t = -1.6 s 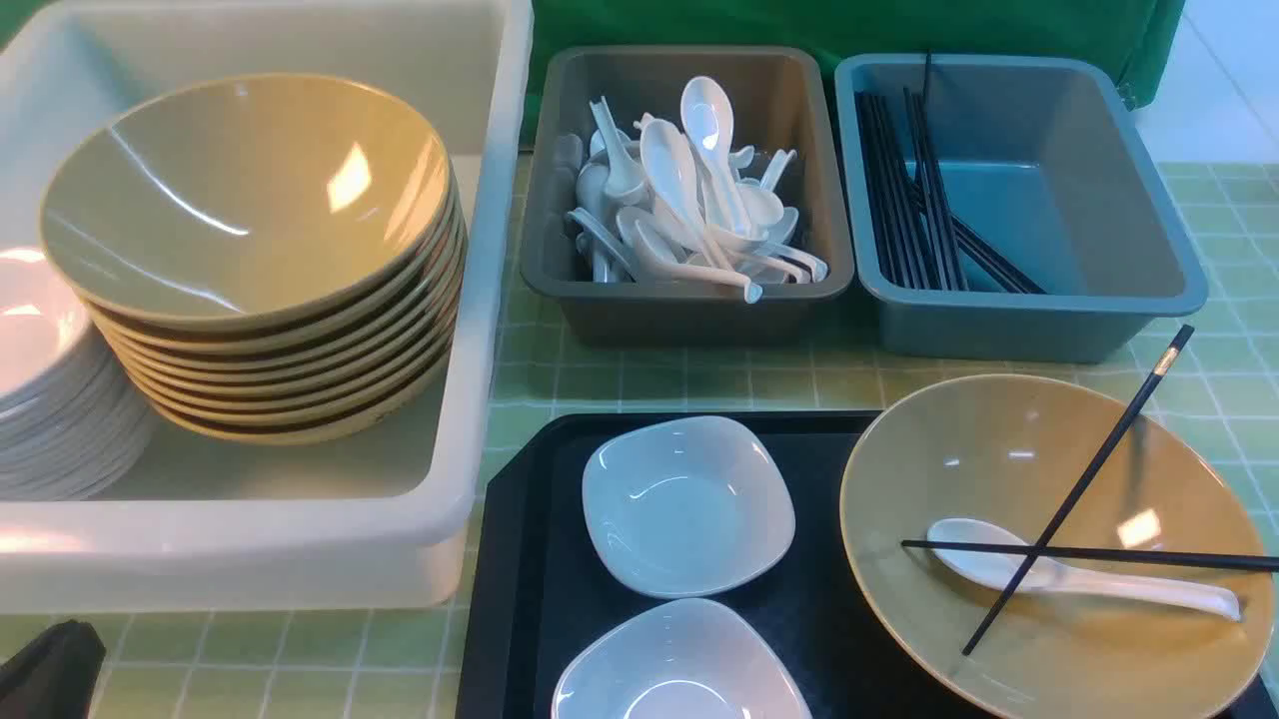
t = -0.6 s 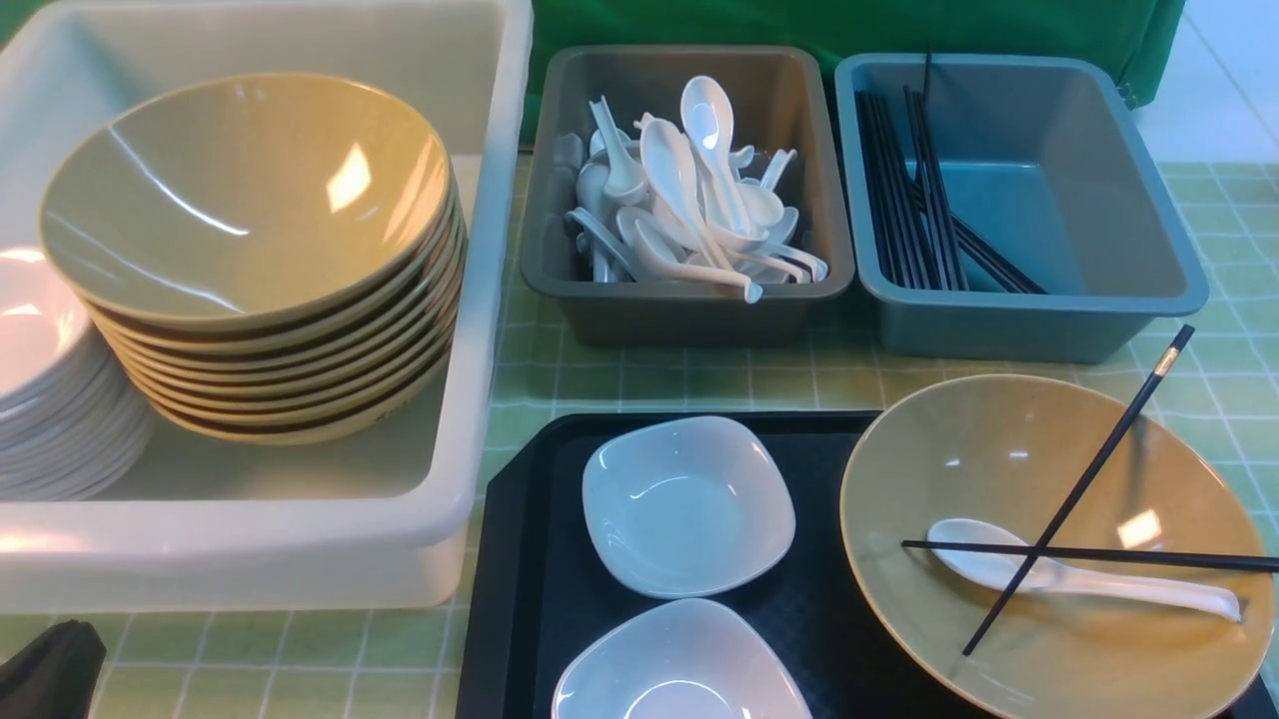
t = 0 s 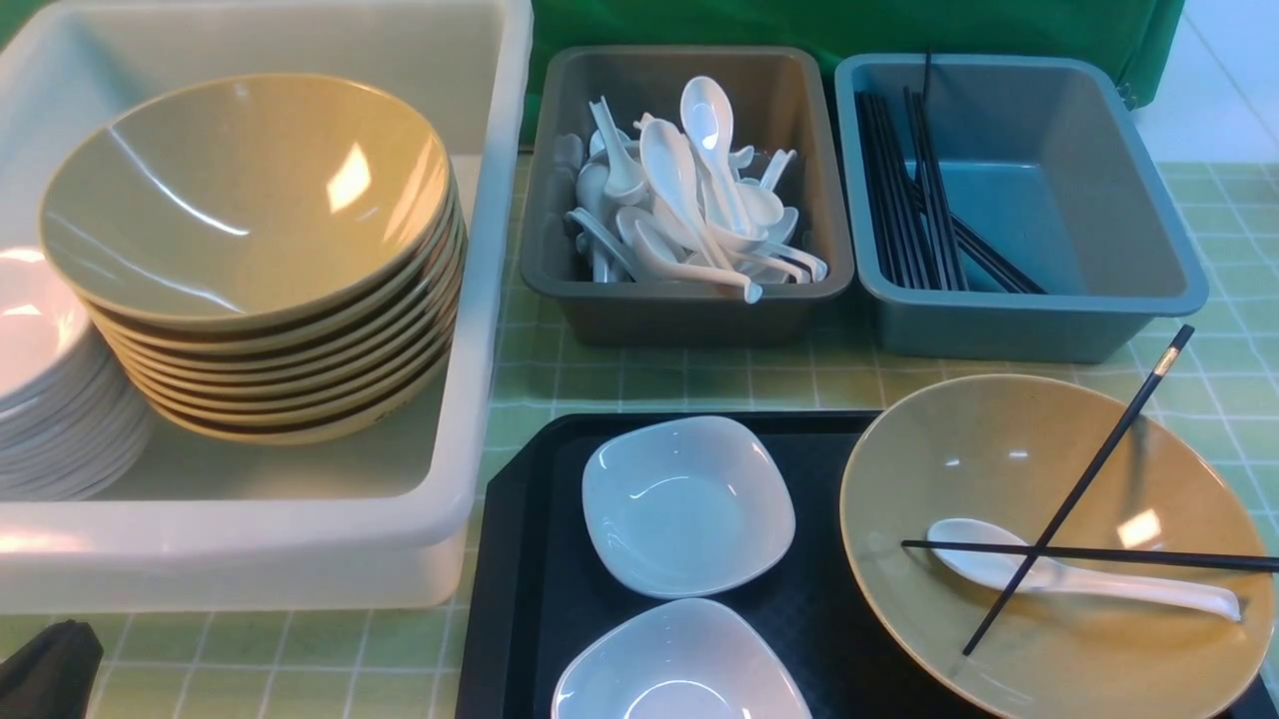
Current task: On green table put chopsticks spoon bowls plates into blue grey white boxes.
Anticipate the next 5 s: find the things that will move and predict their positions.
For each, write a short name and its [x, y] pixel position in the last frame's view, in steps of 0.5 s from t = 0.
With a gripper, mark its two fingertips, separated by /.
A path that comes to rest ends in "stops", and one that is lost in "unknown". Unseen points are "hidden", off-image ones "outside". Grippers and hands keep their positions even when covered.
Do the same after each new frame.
black chopstick: [1105, 553] [1105, 553] [1105, 553] [1105, 553] [1105, 553] [1105, 553] [1105, 553] [1110, 545] [1116, 507] [1099, 529] [1099, 529]
robot's left gripper: [77, 649]/[77, 649] [26, 568]/[26, 568] outside outside [233, 274]/[233, 274] [546, 499]/[546, 499] [548, 486]/[548, 486] [548, 485]/[548, 485] [548, 484]/[548, 484] [548, 457]/[548, 457] [548, 457]/[548, 457]
robot's right gripper: outside outside outside outside outside [1135, 482]/[1159, 421] [1097, 555]/[1113, 498] [1096, 541]/[1098, 532] [1106, 482]/[1101, 473] [1112, 523]/[1090, 484] [1124, 510]/[1087, 435]

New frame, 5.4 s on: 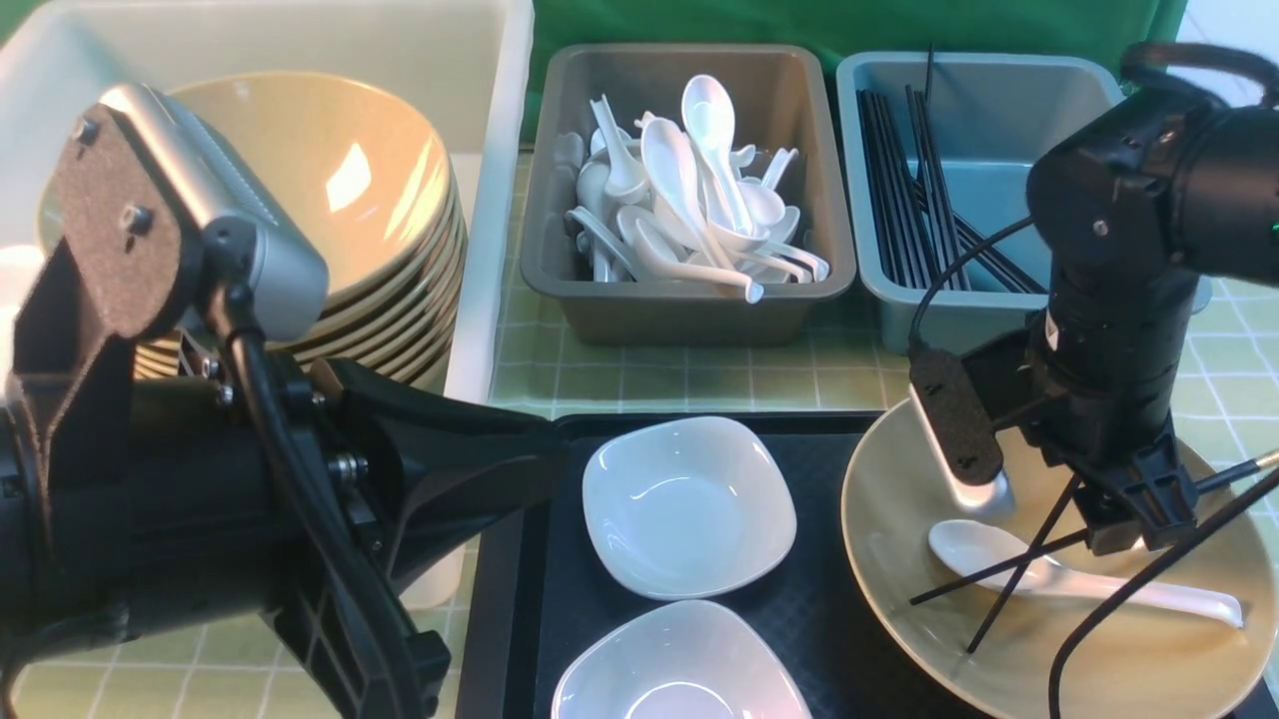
black chopstick: [1099, 529] [1099, 529] [1093, 505] [1109, 395] [1064, 192] [1032, 181] [945, 203] stops
black chopstick: [1073, 485] [1081, 489] [1093, 501] [1109, 389] [1069, 190] [1040, 182] [955, 207] stops
white soup spoon: [1069, 573] [1069, 577] [1069, 577] [1069, 577] [1069, 577] [1069, 577] [1069, 577] [1069, 577] [1069, 577] [1060, 550] [954, 382]
robot's left gripper: [548, 457]/[548, 457] [548, 461]/[548, 461] [548, 462]/[548, 462] [548, 462]/[548, 462] [555, 464]/[555, 464] [559, 436]/[559, 436] [559, 371]/[559, 371] [537, 305]/[561, 323] [358, 342]/[408, 440] [338, 404]/[382, 513] [340, 405]/[384, 514]
robot's right gripper: [1095, 519]/[1059, 442] [1094, 546]/[1060, 481] [1093, 516]/[1091, 511] [1061, 406]/[1060, 401] [1016, 152]/[1020, 150] [1015, 156]/[1018, 157] [1017, 118]/[1058, 133] outside [1155, 591]/[1186, 514] [1104, 621]/[1125, 563] [949, 264]/[960, 253]

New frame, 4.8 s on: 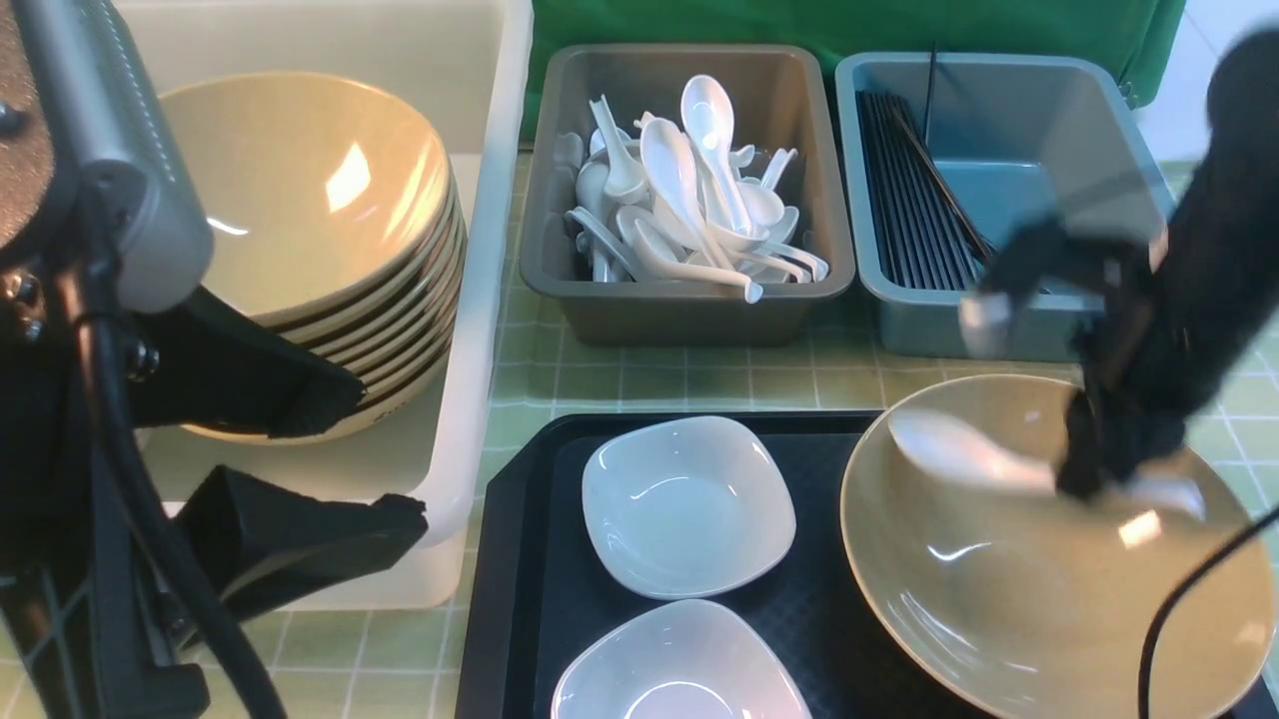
white soup spoon: [1031, 467] [839, 255] [730, 145] [729, 157] [727, 158] [727, 158] [727, 158] hidden [727, 158] stops
large tan bowl: [1057, 553] [1057, 553] [1057, 553] [1057, 553] [1057, 553] [1060, 555] [1051, 558] [783, 200] [309, 95] [220, 135] [234, 179]
robot's left gripper: [340, 405]/[384, 514] [341, 398]/[387, 507] [342, 388]/[396, 486] [516, 359]/[580, 420] [743, 398]/[806, 421] [847, 454]/[909, 472] [907, 491]/[909, 492] [659, 91]/[662, 91] [42, 81]/[44, 79] [59, 214]/[62, 212] [63, 232]/[152, 186]
robot's right gripper: [1074, 471]/[1081, 457] [790, 62]/[803, 57] [750, 119]/[781, 111] outside outside outside outside outside [1110, 13]/[1114, 2] [1043, 73]/[1045, 70] [1041, 80]/[1043, 77]

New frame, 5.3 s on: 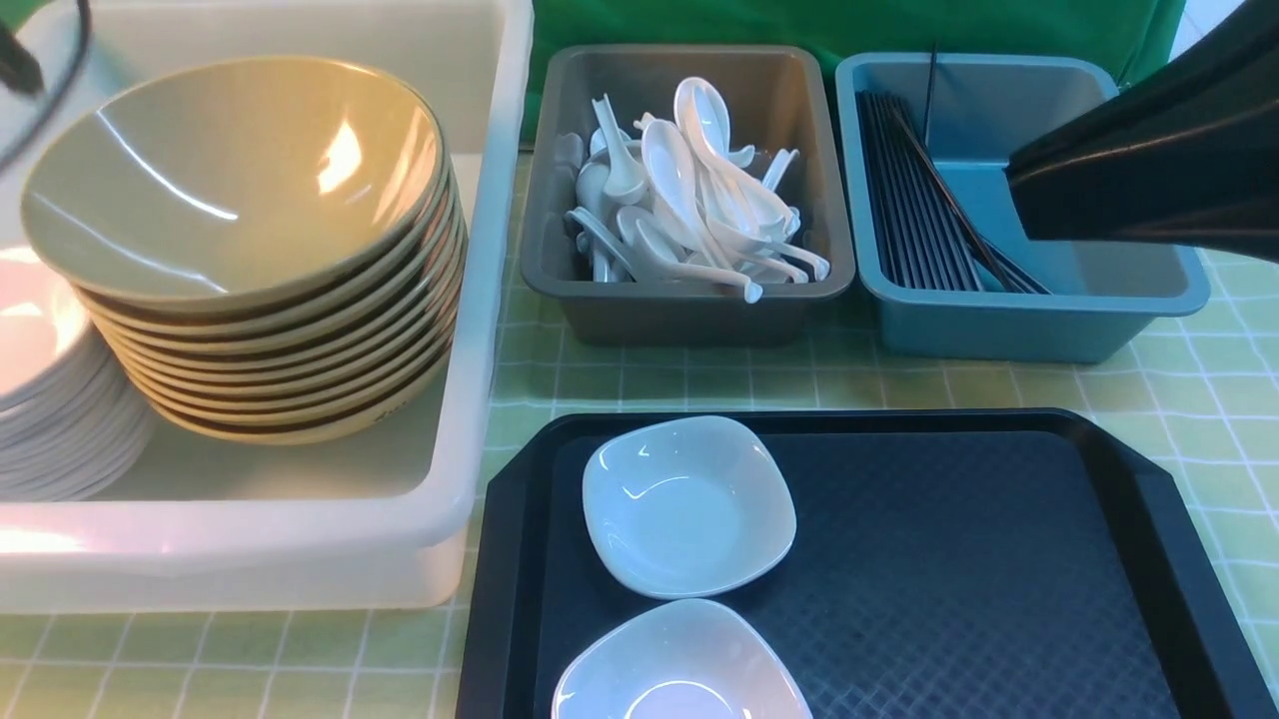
small white dish: [681, 699] [681, 699] [681, 699] [683, 700] [704, 713] [704, 500] hidden hidden [0, 312] [0, 304] [0, 316]
robot's left gripper: outside/[43, 83] [459, 219]/[552, 231] [599, 575]/[649, 636] [615, 645]/[660, 701] outside [710, 516]/[712, 517] [90, 97]/[93, 96] outside outside outside outside
robot's right gripper: [1042, 122]/[1043, 117] [1108, 199]/[1111, 192] [1093, 365]/[1095, 354] [1092, 365]/[1093, 352] [1092, 367]/[1093, 351] [1080, 347]/[1081, 328] [996, 145]/[1000, 125] [813, 149]/[820, 136] [798, 164]/[800, 160] [797, 160]/[799, 156] [798, 199]/[801, 195]

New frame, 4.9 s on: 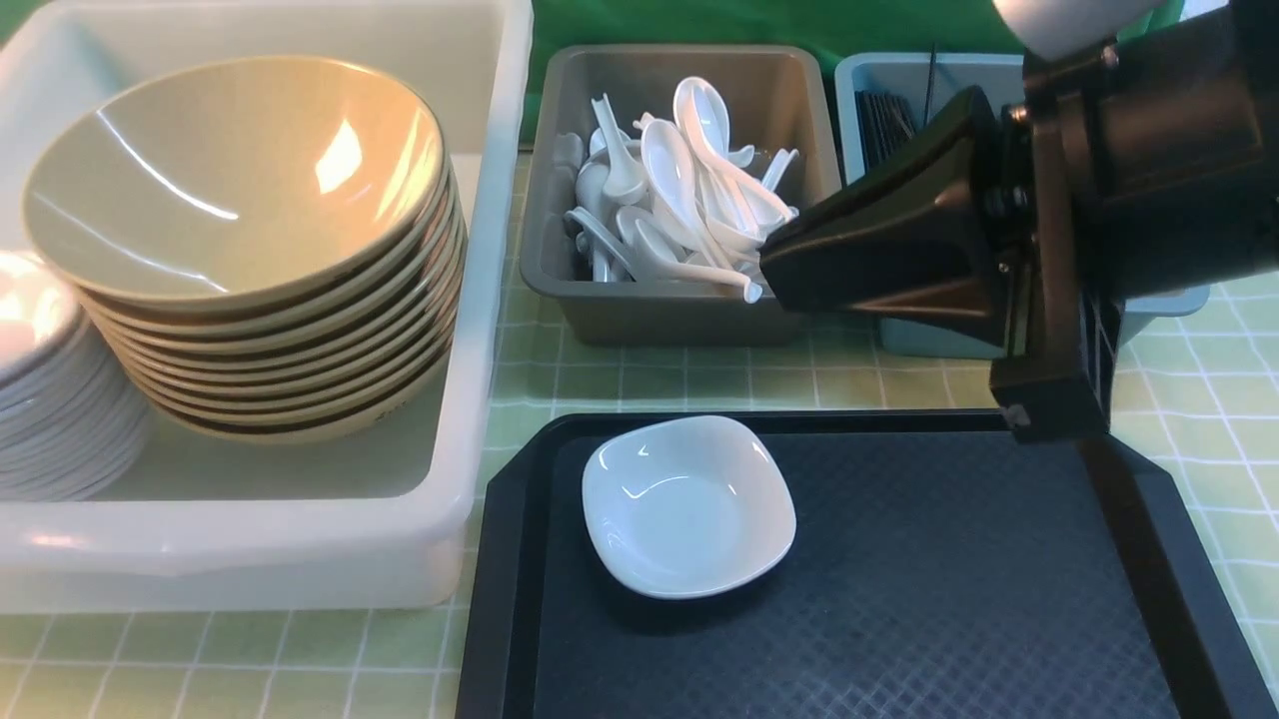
small white dish: [687, 507] [687, 507] [687, 507] [687, 507] [687, 507] [690, 510] [712, 557] [633, 342] [30, 30] [0, 304] [0, 304]
robot's left gripper: outside outside/[39, 102] [632, 376]/[717, 410] [650, 425]/[692, 486] [630, 427]/[668, 488] [621, 457]/[662, 514] [665, 528]/[675, 539] [664, 342]/[666, 343] outside outside outside
robot's right gripper: [798, 190]/[800, 186] [960, 182]/[963, 177] [1137, 234]/[1140, 225] [1155, 270]/[1159, 260] [1155, 271]/[1159, 259] [1156, 273]/[1159, 262] [1155, 267]/[1158, 255] [1145, 244]/[1148, 232] [931, 194]/[935, 183] [835, 150]/[839, 140] [834, 151]/[838, 141]

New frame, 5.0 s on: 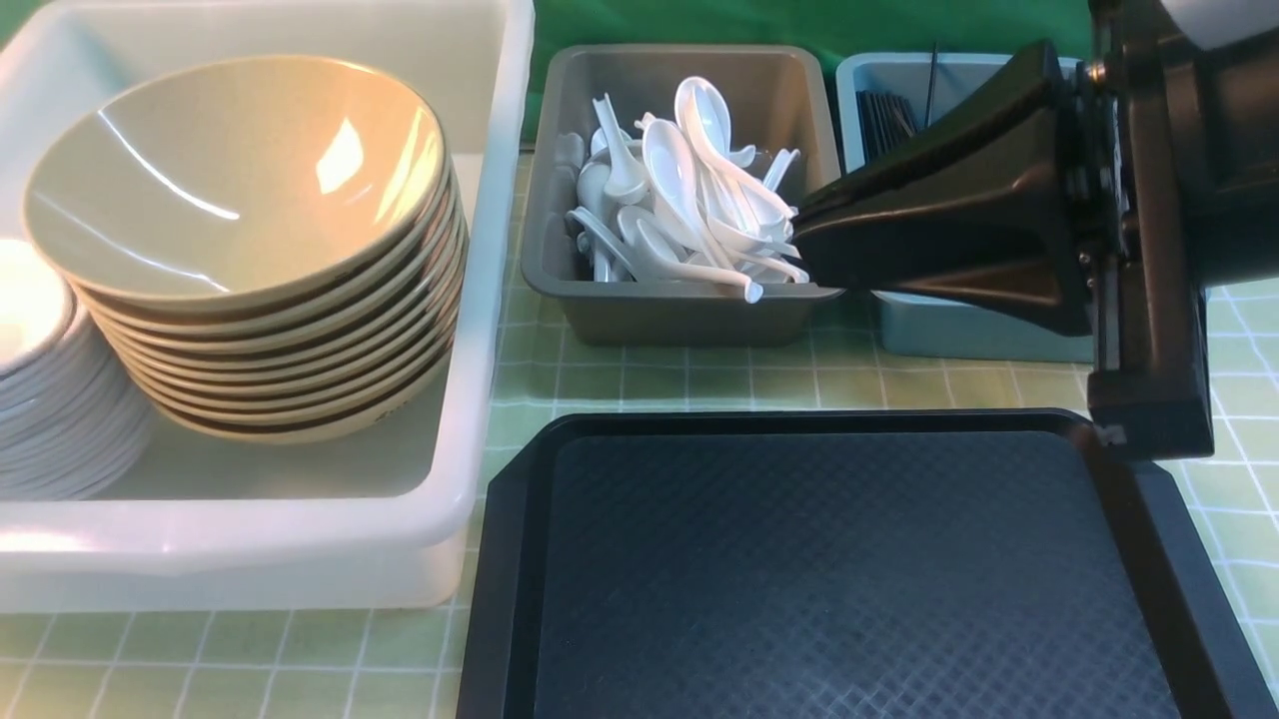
robot's left gripper: outside outside [322, 275]/[404, 289] [305, 536]/[305, 536] [289, 593]/[289, 593] [270, 596]/[270, 596] [97, 639]/[97, 639] [130, 659]/[130, 659] [89, 653]/[89, 653] stops
robot's right gripper: [834, 151]/[838, 141] [860, 161]/[864, 151] [1123, 215]/[1132, 210] outside outside outside outside outside outside outside outside

